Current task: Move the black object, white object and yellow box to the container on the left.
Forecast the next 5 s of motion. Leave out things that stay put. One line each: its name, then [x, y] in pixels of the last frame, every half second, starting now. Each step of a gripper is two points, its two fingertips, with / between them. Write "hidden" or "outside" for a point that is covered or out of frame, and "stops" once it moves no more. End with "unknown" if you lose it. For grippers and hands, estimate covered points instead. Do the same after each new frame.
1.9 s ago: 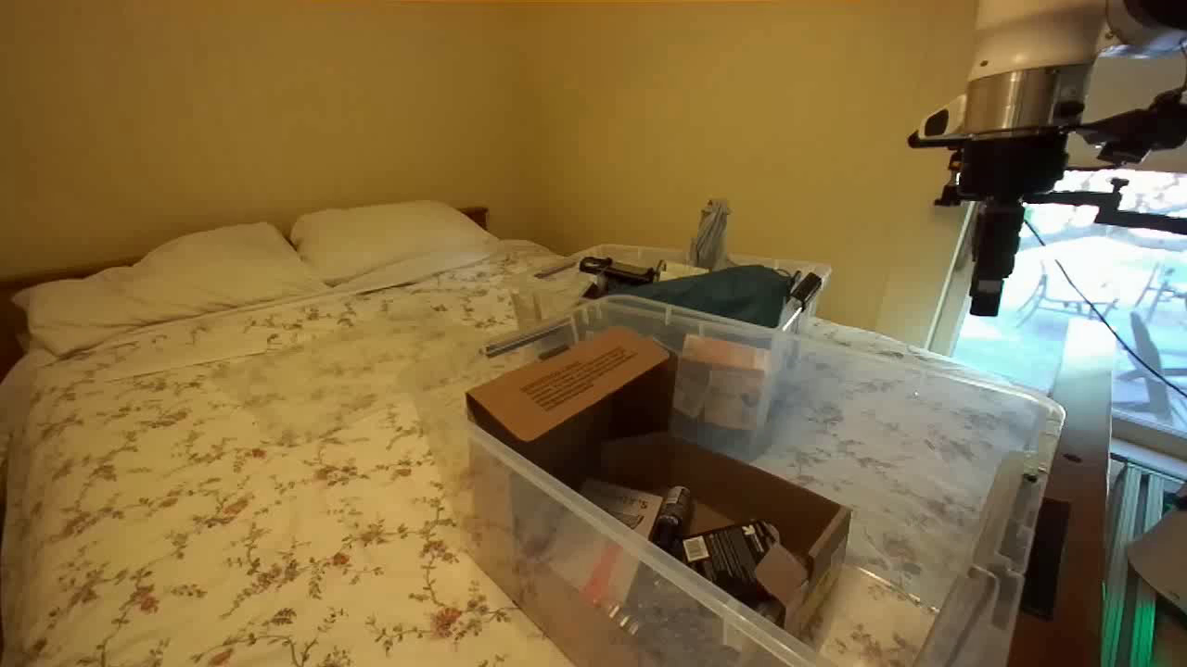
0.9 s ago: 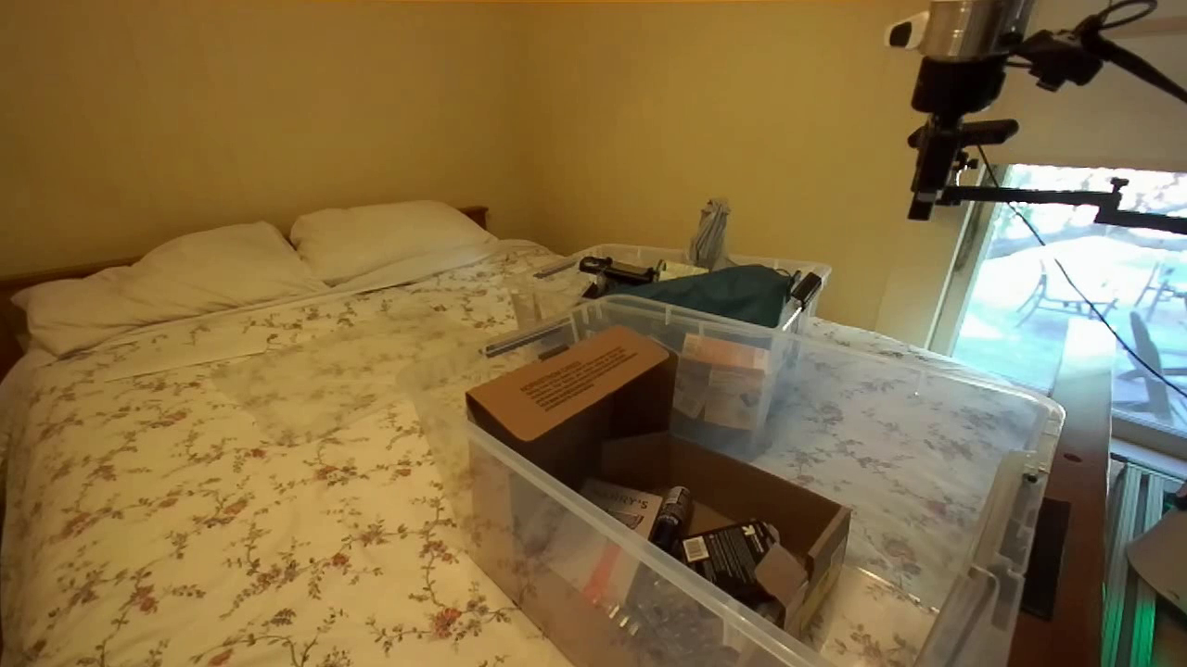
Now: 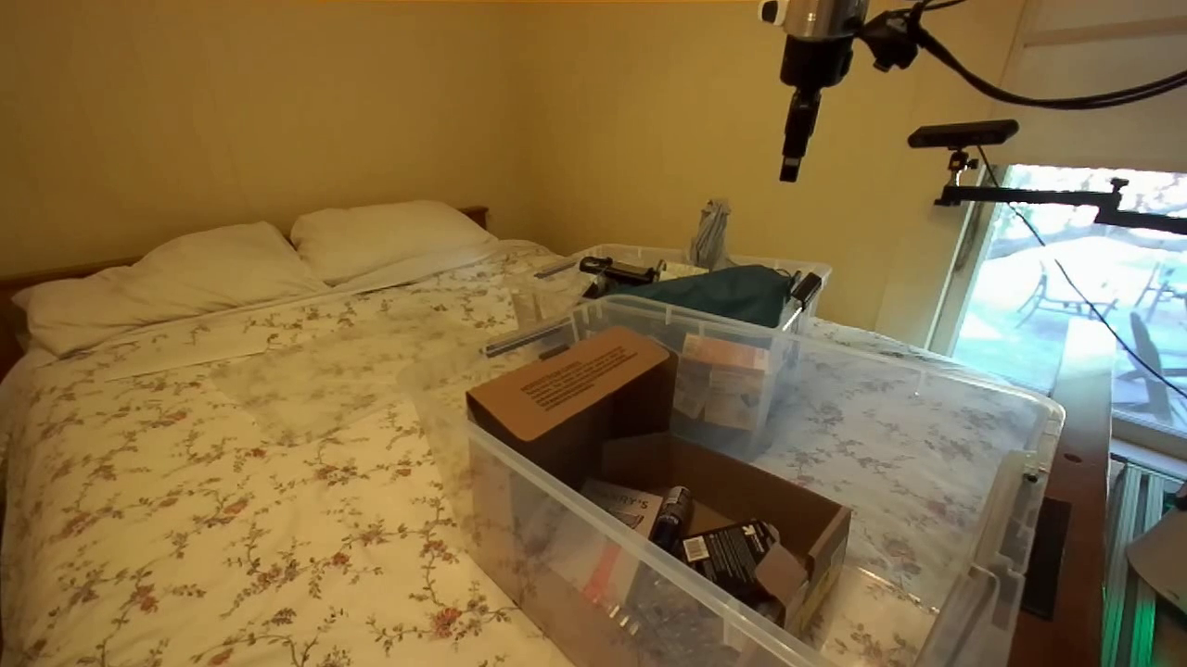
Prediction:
black clamp-like tool: [619, 272] [619, 272] [619, 272] [619, 272] [619, 272] [619, 272] [619, 272] [619, 271] [615, 251] [598, 216] [585, 212]
gripper: [794, 153]/[787, 179] [774, 144]/[771, 170] [708, 168]/[716, 191] [701, 179]/[706, 200] [680, 218]/[667, 236] [650, 238]/[633, 253] [632, 258]/[615, 274] [645, 272]/[630, 288] [642, 261]/[631, 273] [623, 217]/[615, 229] [614, 213]/[606, 226]

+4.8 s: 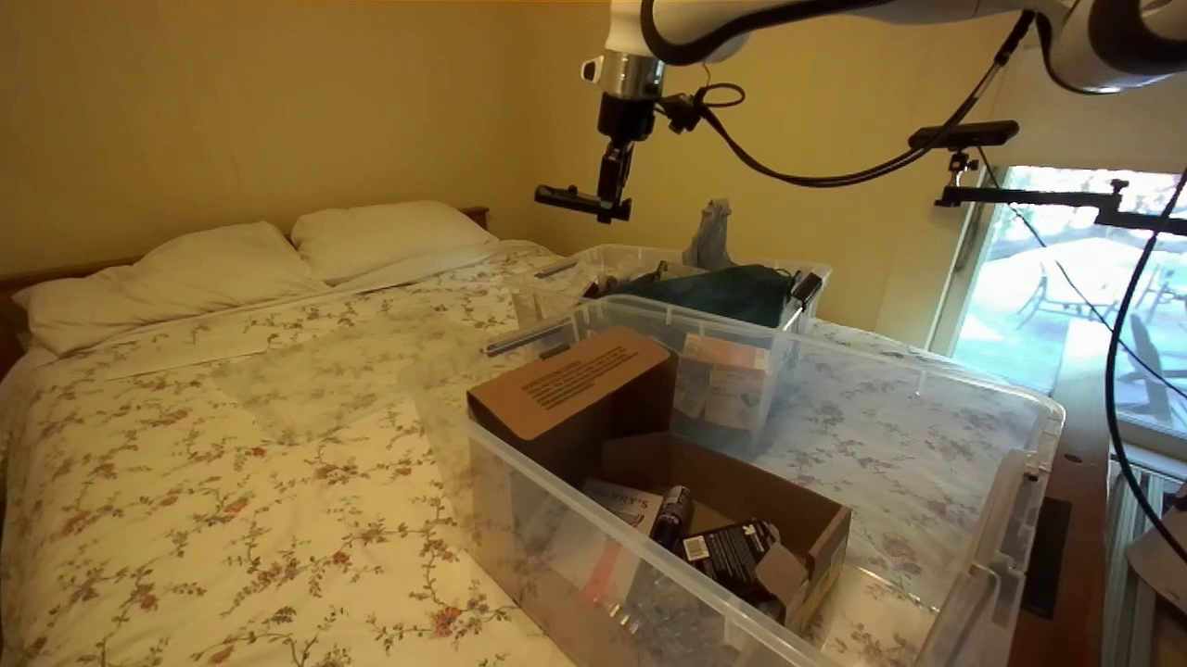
black clamp-like tool: [582, 202] [589, 226] [603, 262] [632, 303] [653, 337] [657, 345] [680, 435] [677, 476] [663, 492] [653, 501] [651, 502]
gripper: [612, 210]/[605, 222] [624, 232]/[612, 246] [643, 282]/[625, 297] [661, 299]/[650, 318] [686, 342]/[690, 365] [678, 338]/[690, 363] [691, 406]/[720, 434] [685, 463]/[719, 492] [649, 465]/[689, 498] [671, 437]/[721, 479] [746, 343]/[782, 389]

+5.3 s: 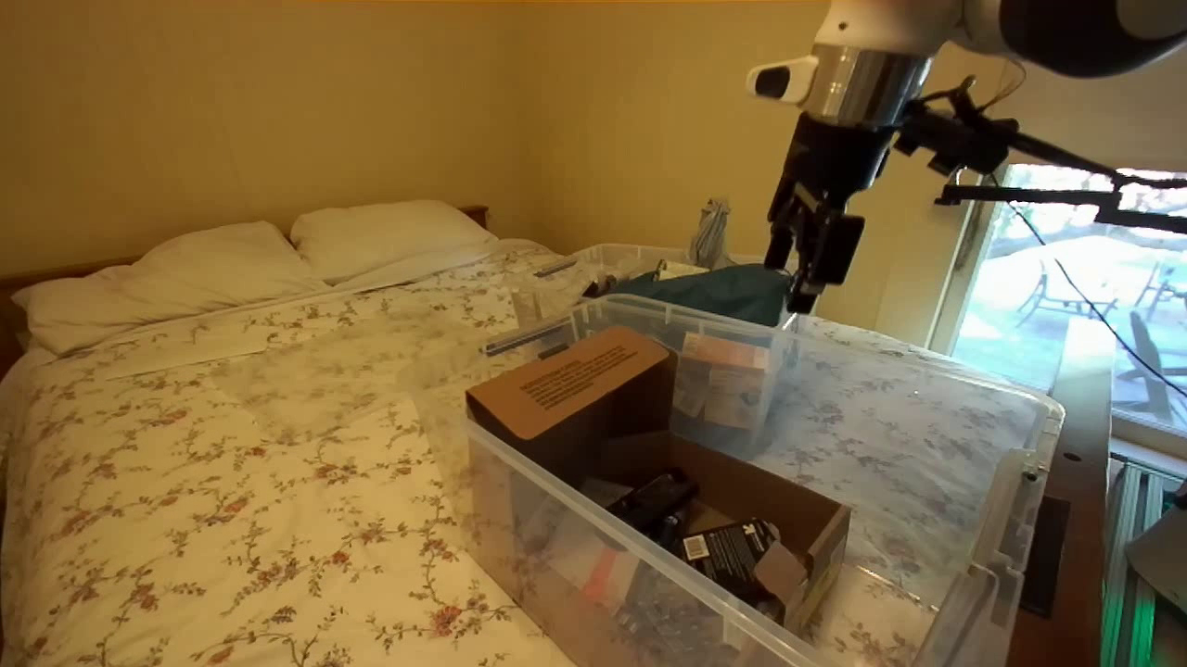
white object with green-yellow packaging: [679, 276] [679, 276] [679, 276] [679, 276] [679, 276] [679, 276] [679, 276] [679, 276] [684, 276] [689, 214] [662, 164]
gripper: [772, 269]/[793, 310] [775, 266]/[795, 306] [776, 178]/[767, 214] [697, 130]/[686, 161] [682, 141]/[669, 169] [680, 205]/[667, 232] [661, 252]/[650, 278] [671, 260]/[657, 288] [687, 264]/[674, 284] [686, 211]/[671, 229] [655, 133]/[638, 146]

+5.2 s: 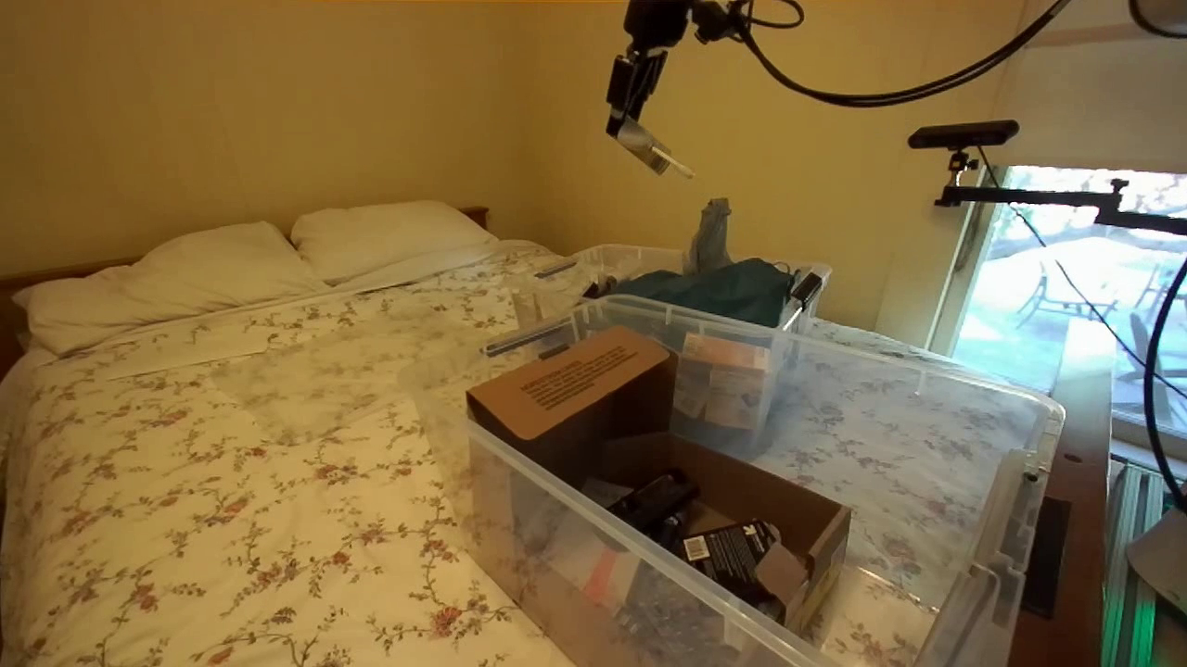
white object with green-yellow packaging: [645, 146] [630, 172] [613, 209] [604, 271] [630, 323] [672, 391] [682, 447] [686, 510] [657, 600] [673, 611] [673, 611]
gripper: [631, 124]/[615, 134] [620, 121]/[606, 128] [585, 181]/[582, 196] [564, 258]/[570, 284] [586, 282]/[596, 309] [637, 369]/[657, 399] [641, 410]/[653, 439] [650, 456]/[668, 486] [632, 396]/[651, 433] [671, 227]/[670, 253] [713, 137]/[693, 163]

